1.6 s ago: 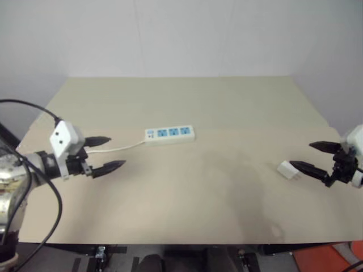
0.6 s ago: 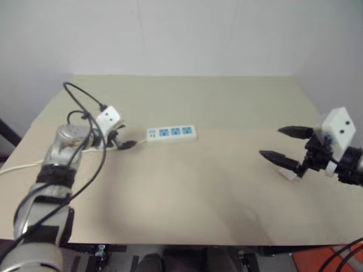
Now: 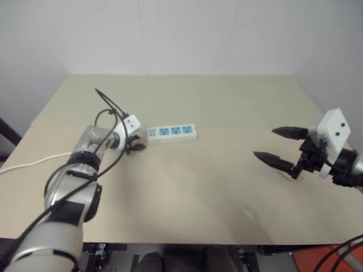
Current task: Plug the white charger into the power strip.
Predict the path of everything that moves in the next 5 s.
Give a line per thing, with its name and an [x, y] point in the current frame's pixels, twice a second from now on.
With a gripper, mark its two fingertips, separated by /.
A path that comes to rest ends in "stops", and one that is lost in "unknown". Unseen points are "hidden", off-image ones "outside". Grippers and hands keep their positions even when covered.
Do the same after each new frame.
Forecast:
white power strip with blue sockets: [172, 134] [177, 146] [187, 165] [191, 169] [195, 173] [195, 173] [195, 173] [196, 173] [197, 174] [200, 176] [203, 178]
left gripper: [140, 137]/[146, 147] [145, 152]/[149, 159] [153, 172]/[155, 176] [155, 166]/[155, 180] [158, 160]/[155, 184] [169, 158]/[167, 181] [176, 161]/[175, 183] [180, 162]/[181, 183] [180, 164]/[182, 184] [183, 165]/[184, 186] [186, 166]/[188, 187]
right gripper: [272, 131]/[253, 152] [274, 132]/[255, 152] [274, 130]/[255, 151] [275, 131]/[256, 152] [276, 133]/[256, 154] [278, 131]/[259, 152] [282, 130]/[262, 151] [283, 128]/[263, 150] [289, 125]/[268, 146] [297, 131]/[277, 146] [299, 146]/[281, 158]

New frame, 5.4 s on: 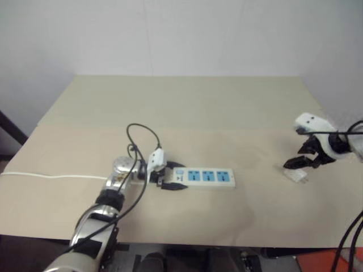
white power strip with blue sockets: [203, 178] [203, 178] [201, 180] [200, 180] [200, 180] [200, 180] [199, 180] [197, 181] [196, 181] [199, 185] [197, 186]
white charger: [296, 173] [294, 172] [292, 171] [290, 171] [256, 160] [215, 146] [195, 151] [188, 160] [181, 167] [189, 174] [188, 175]
left gripper: [186, 167]/[188, 187] [185, 168]/[187, 189] [183, 169]/[186, 190] [182, 171]/[185, 191] [182, 170]/[185, 190] [182, 169]/[184, 189] [181, 169]/[183, 190] [178, 169]/[182, 190] [176, 170]/[181, 191] [179, 174]/[183, 196] [178, 175]/[181, 197]
right gripper: [297, 152]/[283, 166] [292, 160]/[280, 173] [288, 164]/[276, 177] [285, 162]/[273, 173] [250, 151]/[243, 158] [208, 136]/[203, 142] [188, 141]/[184, 147] [181, 150]/[177, 157] [175, 159]/[172, 166] [182, 166]/[180, 176] [182, 167]/[180, 177]

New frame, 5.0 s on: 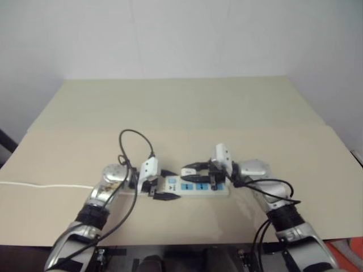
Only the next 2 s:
right gripper: [182, 167]/[180, 177] [182, 167]/[179, 182] [182, 168]/[178, 186] [184, 167]/[181, 189] [223, 162]/[221, 184]

